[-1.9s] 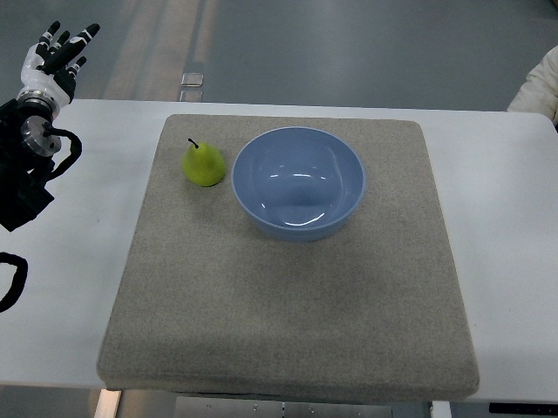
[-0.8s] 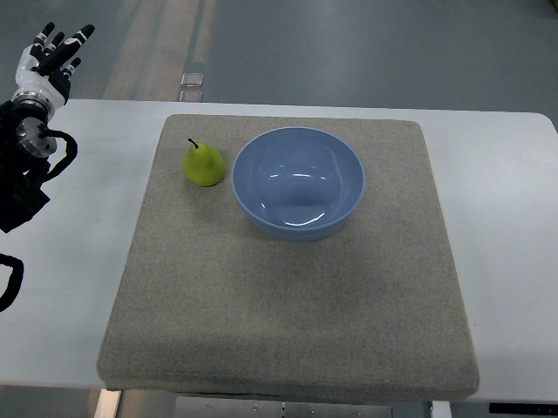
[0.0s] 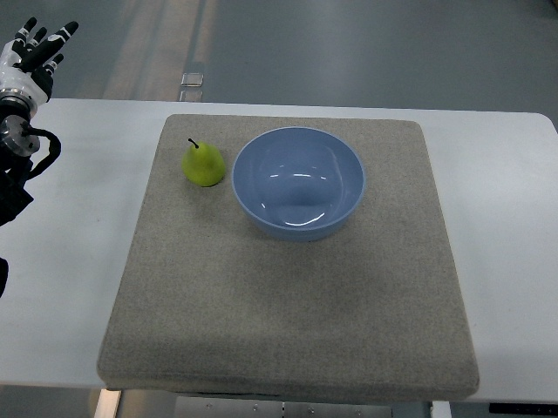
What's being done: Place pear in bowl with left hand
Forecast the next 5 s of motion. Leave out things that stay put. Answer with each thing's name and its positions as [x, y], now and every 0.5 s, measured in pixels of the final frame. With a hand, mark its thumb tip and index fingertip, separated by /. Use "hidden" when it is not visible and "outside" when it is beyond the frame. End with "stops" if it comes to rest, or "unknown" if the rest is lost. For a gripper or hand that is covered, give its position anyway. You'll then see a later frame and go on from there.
green pear: [204, 165] [204, 165] [204, 165] [204, 165] [204, 165] [204, 165] [204, 165] [205, 165] [206, 164] [207, 164] [216, 154]
black and white robot hand: [76, 24]/[34, 19] [129, 39]/[97, 3] [168, 75]/[161, 18] [190, 145]/[216, 86] [191, 167]/[229, 113] [189, 175]/[233, 127] [192, 181]/[234, 134] [197, 188]/[235, 144] [198, 187]/[233, 147] [202, 185]/[230, 152] [212, 175]/[237, 144]

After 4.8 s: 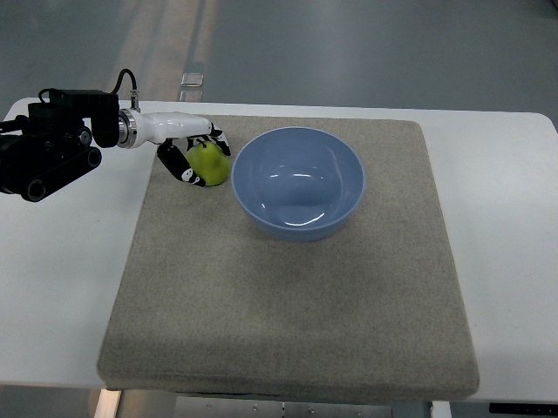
green pear: [208, 164] [228, 138] [248, 112] [262, 139] [275, 165] [289, 192] [292, 198] stops
black and white robot hand: [204, 184]/[228, 154] [224, 161]/[251, 128] [243, 139]/[273, 101] [255, 164]/[287, 129] [267, 190]/[300, 156] [279, 215]/[314, 184] [275, 214]/[326, 165] [271, 183]/[322, 122] [262, 137]/[299, 65] [233, 108]/[243, 43] [203, 86]/[184, 32]

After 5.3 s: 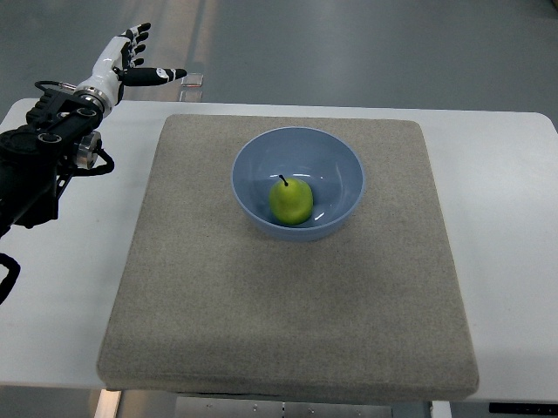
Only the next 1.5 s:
black and white robot hand: [185, 73]/[149, 25] [160, 77]/[121, 55] [162, 74]/[132, 56] [167, 71]/[136, 50]

